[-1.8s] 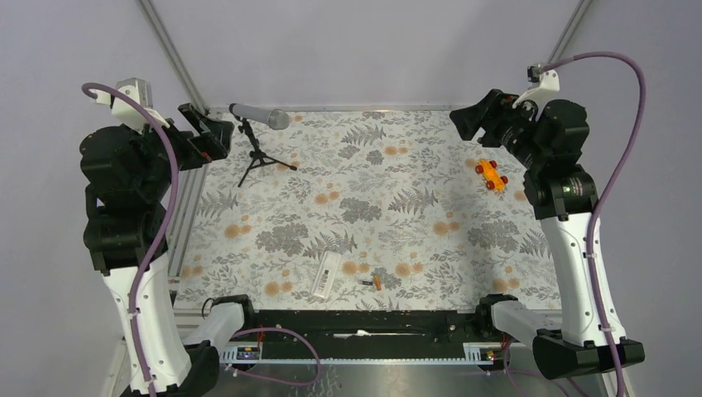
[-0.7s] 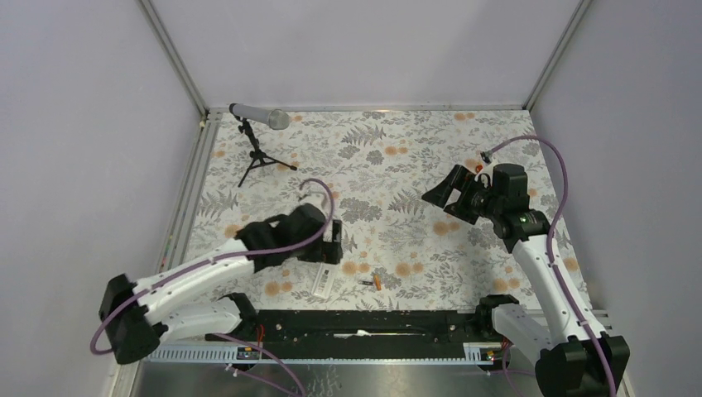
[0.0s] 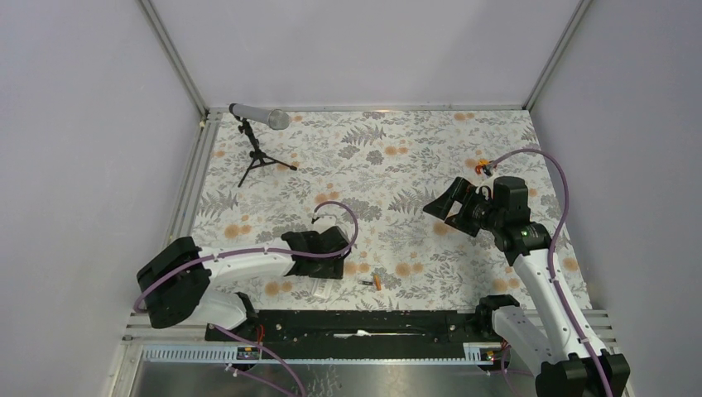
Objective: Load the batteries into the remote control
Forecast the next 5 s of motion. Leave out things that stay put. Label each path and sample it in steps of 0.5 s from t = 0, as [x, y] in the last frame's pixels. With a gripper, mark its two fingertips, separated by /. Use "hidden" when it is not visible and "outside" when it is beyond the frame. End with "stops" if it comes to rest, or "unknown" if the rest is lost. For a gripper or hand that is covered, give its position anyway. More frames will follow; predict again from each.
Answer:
white remote control: [326, 274] [334, 246] [337, 236] [337, 236] [337, 236] [338, 235] hidden [336, 240] [333, 242] [328, 245] [324, 245]
white battery cover: [324, 282] [335, 253] [339, 243] [339, 243] hidden hidden hidden hidden hidden [332, 249] [332, 248]
robot's left gripper: [315, 270]/[337, 272] [334, 242]/[350, 238] [324, 235]/[347, 224] [287, 211]/[313, 190] [245, 227]/[271, 206] [251, 233]/[278, 213] [259, 229]/[285, 211] [293, 232]/[316, 222] [312, 237]/[324, 229] [317, 240]/[325, 232] [321, 237]/[323, 234]
robot's right gripper: [424, 208]/[445, 219] [426, 213]/[445, 224] [421, 226]/[441, 236] [381, 250]/[406, 250] [323, 243]/[349, 235] [334, 247]/[354, 239] [338, 247]/[352, 240] [336, 247]/[347, 235] [337, 251]/[345, 236] [336, 255]/[342, 239] [338, 257]/[344, 242]

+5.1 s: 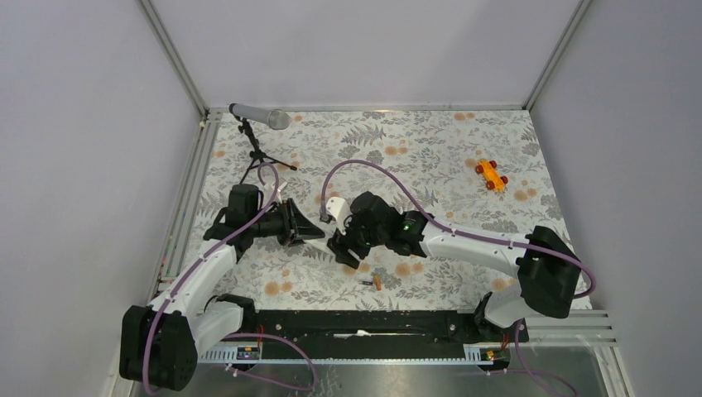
white remote control: [324, 245] [327, 235] [327, 231] [327, 229] stops
white battery cover: [331, 248] [336, 235] [335, 229] [335, 226] stops
robot's left gripper: [321, 236]/[323, 233] [317, 227]/[320, 225] [316, 220]/[318, 217] [316, 221]/[318, 218] [315, 220]/[318, 217] stops
robot's right gripper: [337, 259]/[345, 238] [350, 214]/[365, 209] [343, 219]/[347, 221] [341, 220]/[346, 222] [342, 218]/[348, 221] [340, 220]/[345, 223] stops

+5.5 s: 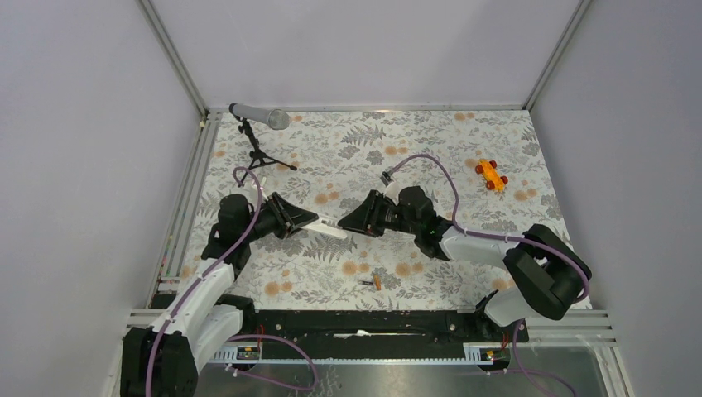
white remote control: [322, 228] [321, 235] [317, 241] [315, 244] [309, 242] [320, 241] [322, 242] [320, 231] [318, 225] [317, 222] [293, 228]
robot's left gripper: [316, 219]/[318, 215] [317, 227]/[319, 224] [313, 232]/[317, 229] [310, 235]/[314, 231] [304, 232]/[308, 229] [317, 227]/[320, 227] [323, 230]/[324, 233] [323, 218]/[325, 226] [322, 203]/[323, 206] [322, 200]/[323, 200] [292, 205]/[297, 203]
robot's right gripper: [337, 223]/[342, 226] [337, 234]/[340, 236] [336, 237]/[339, 239] [336, 223]/[341, 225] [346, 228]/[356, 228] [336, 238]/[347, 230] [328, 265]/[329, 256] [320, 248]/[321, 245] [316, 240]/[316, 238] [317, 242]/[320, 236] [359, 256]/[363, 253]

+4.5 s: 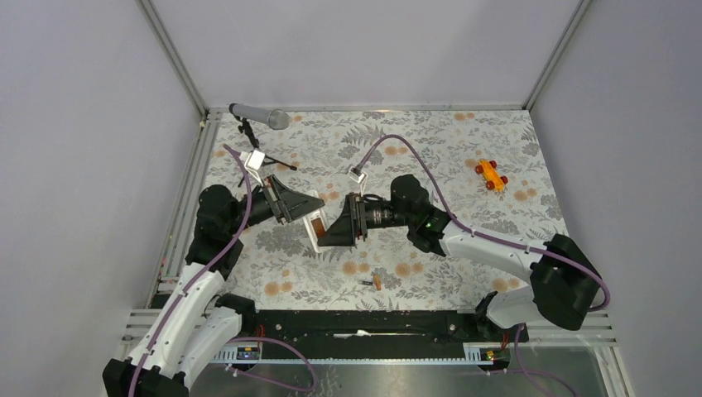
white remote control: [317, 222] [291, 228] [278, 231] [268, 231] [262, 231] [261, 231] [260, 231] [260, 231] [291, 225] [313, 220] [315, 224]
dark battery: [367, 283] [367, 283] [367, 283] [367, 283] hidden hidden hidden hidden hidden [341, 215] [327, 221]
robot's left gripper: [321, 199]/[323, 199] [289, 205]/[294, 203] [274, 209]/[280, 207] [260, 210]/[266, 207] [250, 210]/[255, 207] [250, 210]/[256, 207] [249, 210]/[255, 206] [249, 209]/[255, 205] [303, 198]/[307, 199] [317, 197]/[319, 199] [318, 201]/[320, 199]
robot's right gripper: [318, 241]/[323, 235] [361, 260]/[366, 258] [373, 272]/[381, 267] [359, 280]/[368, 271] [359, 286]/[364, 279] [365, 285]/[369, 279] [359, 282]/[363, 276] [362, 274]/[363, 272] [361, 219]/[364, 218] [338, 207]/[339, 206] [319, 217]/[321, 216]

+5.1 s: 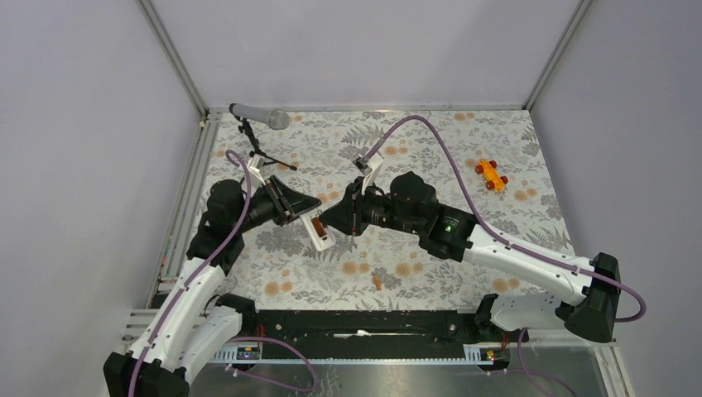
robot's right gripper: [320, 216]/[321, 215] [318, 223]/[320, 221] [317, 222]/[319, 220] [317, 219]/[320, 216] [316, 224]/[320, 221] [321, 223]/[325, 220] [319, 225]/[334, 218] [314, 226]/[339, 218] [313, 218]/[333, 231] [313, 209]/[326, 230] [311, 207]/[321, 231]

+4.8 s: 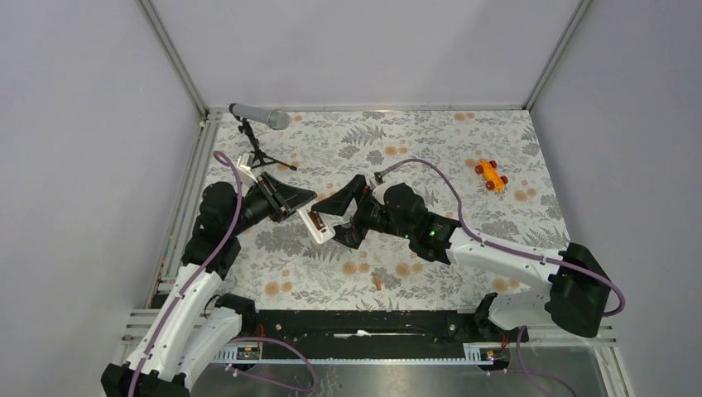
white remote control: [315, 220] [315, 221] [316, 222] [316, 222] [316, 222] [316, 222] [315, 222] [314, 224] [300, 229] [286, 230] [283, 227]
dark battery: [320, 223] [321, 224] [321, 224] [321, 224] [321, 224] [321, 224] [320, 224] [318, 225] [305, 229] [292, 229] [289, 226]
robot's left gripper: [313, 195]/[315, 192] [314, 196]/[316, 193] [316, 196]/[317, 194] [316, 196]/[317, 194] [316, 198]/[318, 194] [316, 197]/[318, 193] [316, 197]/[318, 194] [313, 200]/[316, 196] [299, 205]/[303, 202] [281, 204]/[286, 202] [279, 200]/[284, 198]
robot's right gripper: [313, 207]/[323, 230] [312, 209]/[320, 230] [311, 210]/[318, 231] [311, 212]/[316, 227] [312, 212]/[316, 222] [315, 209]/[321, 225] [316, 212]/[325, 225] [323, 208]/[336, 217] [350, 216]/[375, 215] [368, 251]/[388, 246] [374, 279]/[385, 275]

